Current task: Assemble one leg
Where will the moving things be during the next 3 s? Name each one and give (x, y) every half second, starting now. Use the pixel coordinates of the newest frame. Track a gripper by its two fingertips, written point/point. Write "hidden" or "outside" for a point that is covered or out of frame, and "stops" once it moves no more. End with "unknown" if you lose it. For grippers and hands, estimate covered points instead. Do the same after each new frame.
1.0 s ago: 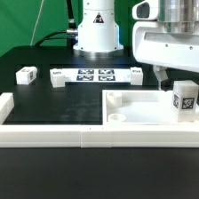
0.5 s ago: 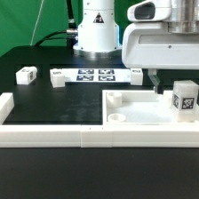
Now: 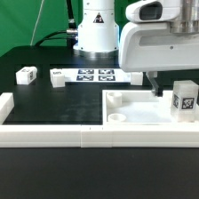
white table leg with tags: (184, 101) (180, 100) (181, 101) (184, 101) (185, 101) (183, 101) (182, 102)
gripper: (164, 96)/(197, 94) (172, 95)/(190, 94) (173, 94)/(191, 97) (178, 93)/(189, 98) (183, 93)/(185, 98) (186, 92)/(185, 99) (184, 89)/(191, 102)

